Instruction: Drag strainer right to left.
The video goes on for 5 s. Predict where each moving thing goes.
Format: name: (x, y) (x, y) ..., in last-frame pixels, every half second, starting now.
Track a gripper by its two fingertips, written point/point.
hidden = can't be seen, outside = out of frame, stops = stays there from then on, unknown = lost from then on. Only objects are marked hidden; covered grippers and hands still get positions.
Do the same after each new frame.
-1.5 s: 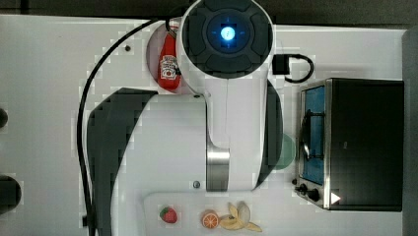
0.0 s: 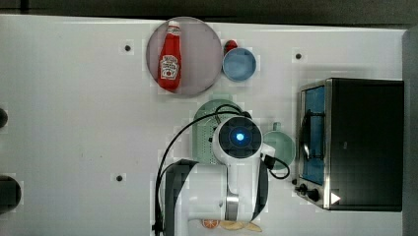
green oval strainer: (220, 140) (220, 140) (220, 140) (218, 140) (200, 138) (174, 142) (151, 137) (132, 134) (111, 132) (82, 137) (76, 141)
gripper: (234, 170)/(221, 141) (219, 155)/(212, 127) (213, 158)/(209, 132) (204, 155)/(202, 128) (180, 154)/(176, 127) (154, 158)/(151, 131) (136, 151)/(135, 125) (120, 151)/(119, 125) (96, 147)/(98, 121) (67, 154)/(67, 127) (65, 166)/(64, 139)

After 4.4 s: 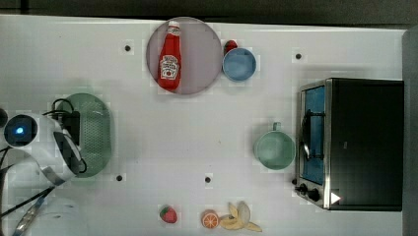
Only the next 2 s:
green oval strainer: (84, 136) (76, 141) stops
gripper: (69, 152)/(70, 125) (64, 163)/(63, 137) (69, 152)/(60, 121) (173, 129)/(148, 84) (305, 156)/(286, 108)

